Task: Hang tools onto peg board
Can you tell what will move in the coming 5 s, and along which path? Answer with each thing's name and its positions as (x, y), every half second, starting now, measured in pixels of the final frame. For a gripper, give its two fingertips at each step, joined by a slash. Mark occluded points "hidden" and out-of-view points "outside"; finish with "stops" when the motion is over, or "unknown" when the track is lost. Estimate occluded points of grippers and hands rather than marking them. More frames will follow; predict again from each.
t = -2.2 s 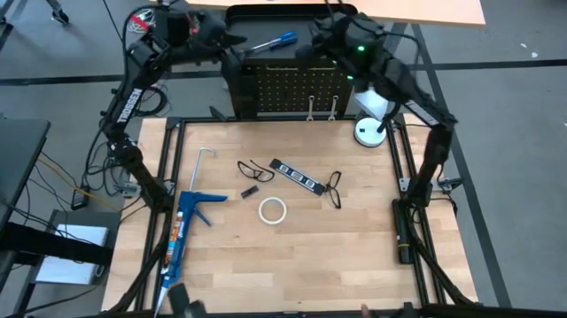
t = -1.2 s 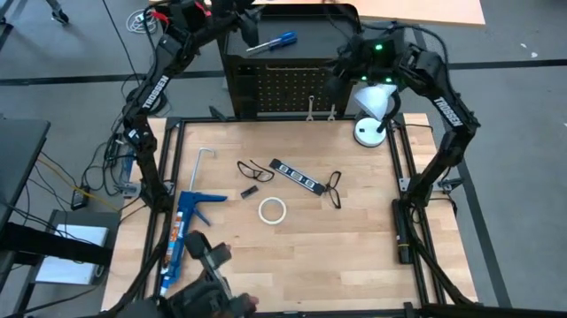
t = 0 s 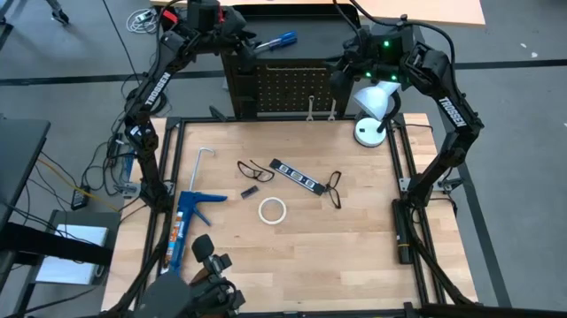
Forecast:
blue-handled screwdriver: (273, 42) (273, 42) (273, 42) (273, 42) (273, 42) (275, 37) (278, 29) (272, 18) (272, 34) (284, 96) (295, 151)
robot's left gripper: (255, 36)/(260, 44) (263, 12)/(268, 20) (272, 19)/(277, 27) (275, 32)/(279, 39) (273, 35)/(279, 45) (273, 39)/(275, 43) (275, 29)/(278, 34) (273, 18)/(276, 22) (264, 7)/(267, 13) (279, 97)/(278, 102) (297, 145)/(296, 150)
robot's right gripper: (322, 66)/(325, 62) (322, 65)/(325, 62) (321, 62)/(324, 59) (321, 62)/(323, 59) (321, 62)/(323, 59) (320, 60)/(322, 57) (320, 60)/(322, 57) (320, 59)/(322, 57) (324, 57)/(326, 54) (344, 33)/(345, 31) (344, 36)/(345, 35)

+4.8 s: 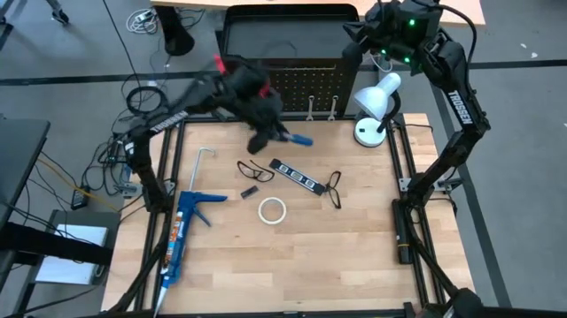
blue-handled screwdriver: (292, 138) (299, 170) (306, 182) (308, 180) (309, 174) (309, 170) stops
robot's left gripper: (286, 133)/(285, 138) (298, 166)/(298, 171) (300, 184)/(298, 190) (312, 185)/(308, 194) (312, 161)/(313, 174) (287, 143)/(289, 152) (253, 127)/(258, 134) (244, 116)/(250, 122) (236, 107)/(243, 109) (232, 110)/(238, 111) (233, 111)/(239, 112)
robot's right gripper: (343, 27)/(345, 26) (352, 54)/(353, 53) (352, 48)/(353, 47) (347, 51)/(348, 50) (344, 57)/(345, 56) (309, 90)/(310, 89) (281, 115)/(282, 114) (284, 118)/(285, 118) (278, 139)/(278, 138) (289, 129)/(290, 128) (294, 142)/(295, 141)

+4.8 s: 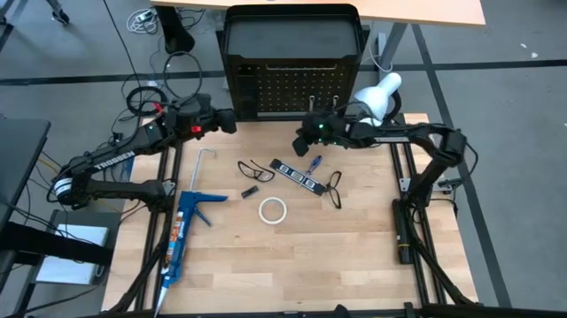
robot's left gripper: (232, 110)/(239, 111) (236, 115)/(242, 117) (242, 119)/(247, 124) (244, 125)/(247, 130) (246, 125)/(249, 129) stops
robot's right gripper: (295, 132)/(297, 130) (287, 125)/(288, 125) (297, 127)/(299, 127) (298, 115)/(308, 112) (306, 115)/(315, 113) (308, 113)/(316, 111) (307, 112)/(315, 110) (305, 115)/(313, 113) (308, 121)/(315, 120) (320, 116)/(327, 115) (323, 118)/(331, 118)

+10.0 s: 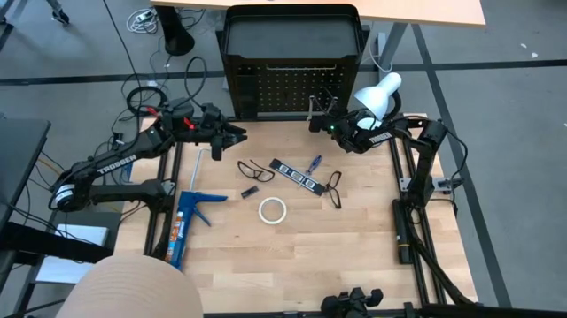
silver wrench: (333, 110) (333, 110) (335, 110) (332, 124) (341, 147) (350, 171) (352, 179) stops
robot's right gripper: (324, 116)/(326, 116) (324, 117)/(325, 117) (326, 118)/(328, 118) (315, 132)/(317, 132) (328, 157)/(330, 157) (349, 183)/(356, 181) (313, 149)/(323, 148) (291, 141)/(298, 140) (285, 124)/(291, 121) (264, 122)/(269, 120) (288, 117)/(293, 114)

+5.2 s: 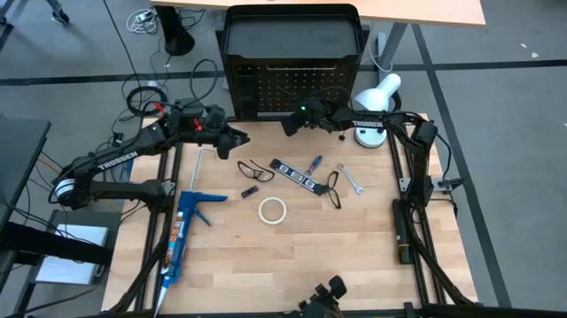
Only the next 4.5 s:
robot's left gripper: (247, 135)/(250, 140) (243, 129)/(245, 134) (241, 123)/(245, 129) (242, 123)/(245, 128) (242, 123)/(246, 128) (243, 124)/(246, 130) (242, 127)/(245, 133) stops
robot's right gripper: (291, 118)/(296, 114) (300, 120)/(306, 117) (307, 113)/(314, 110) (306, 113)/(313, 111) (307, 112)/(313, 110) (309, 112)/(311, 111) (310, 112)/(310, 112) (311, 110)/(311, 110) (309, 114)/(309, 114) (308, 122)/(311, 121)

